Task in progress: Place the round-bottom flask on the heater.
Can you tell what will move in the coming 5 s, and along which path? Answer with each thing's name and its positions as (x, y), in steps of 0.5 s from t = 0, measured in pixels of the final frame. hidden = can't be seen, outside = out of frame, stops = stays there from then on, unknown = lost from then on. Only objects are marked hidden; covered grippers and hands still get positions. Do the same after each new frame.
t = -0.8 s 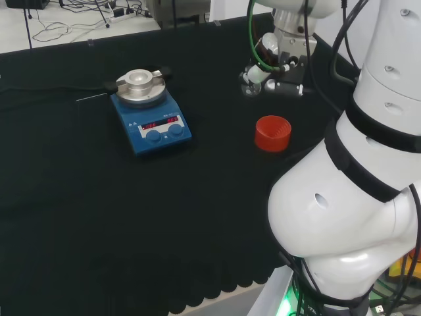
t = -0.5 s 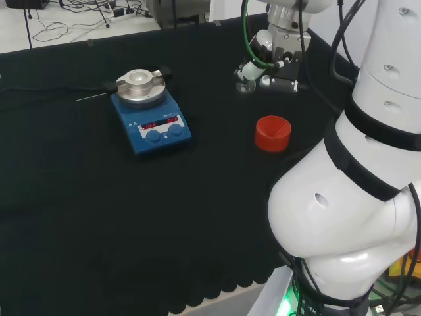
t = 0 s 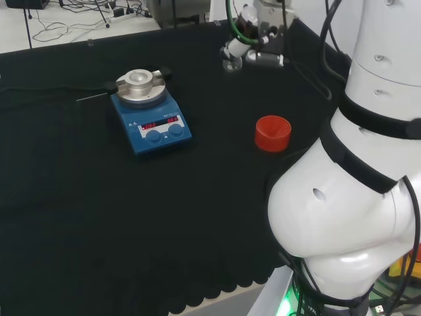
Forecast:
round-bottom glass flask: (232, 60) (208, 47) (183, 51) (159, 56) (147, 58) (142, 58) (140, 63) (139, 68) (138, 68) (138, 72) (138, 72)
robot's hand: (229, 51) (204, 35) (170, 42) (152, 46) (141, 49) (135, 47) (133, 56) (132, 60) (130, 59) (132, 62) (129, 54)

